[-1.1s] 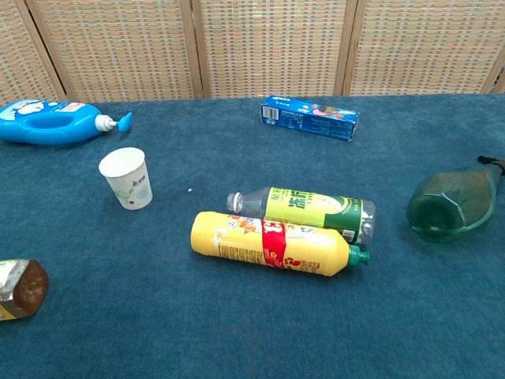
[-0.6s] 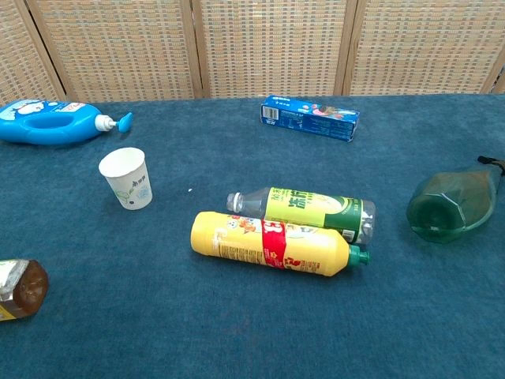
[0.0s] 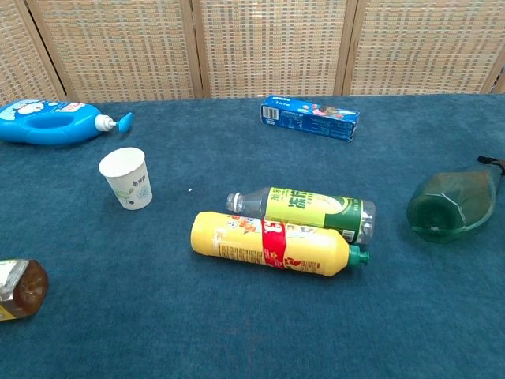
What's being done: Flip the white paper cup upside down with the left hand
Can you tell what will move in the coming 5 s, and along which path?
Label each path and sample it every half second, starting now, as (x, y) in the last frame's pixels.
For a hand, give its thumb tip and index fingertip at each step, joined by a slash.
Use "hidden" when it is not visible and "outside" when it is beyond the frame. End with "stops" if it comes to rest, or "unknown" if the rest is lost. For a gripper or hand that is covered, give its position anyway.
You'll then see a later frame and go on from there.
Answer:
white paper cup: (127, 178) (127, 178) (127, 178) (127, 178) (127, 179) (128, 177) (142, 164) (149, 169) (131, 192) (128, 182) (126, 185)
left robot hand: outside outside (48, 163)/(81, 112) (93, 180)/(128, 127) (115, 189)/(145, 143) (124, 188)/(141, 155) (138, 174)/(149, 142) (146, 178)/(149, 148) (124, 202)/(130, 173) (115, 180)/(128, 137) (108, 186)/(130, 144)

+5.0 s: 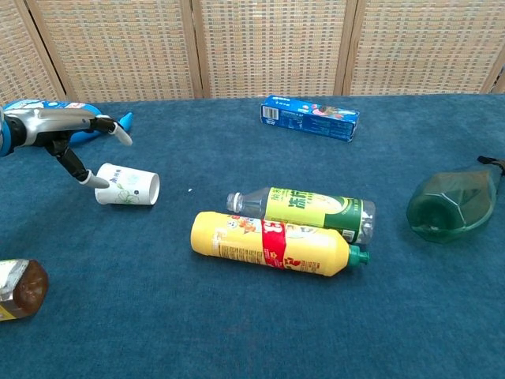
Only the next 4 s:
white paper cup: (126, 185) (126, 185) (126, 185) (129, 186) (143, 163) (139, 167) (133, 186) stops
left robot hand: (108, 186)/(130, 144) (125, 197)/(148, 156) (127, 208)/(146, 172) (133, 204)/(150, 175) (153, 178)/(159, 142) (152, 180)/(152, 145) (145, 200)/(149, 167) (128, 164)/(128, 109) (43, 162)/(57, 84)

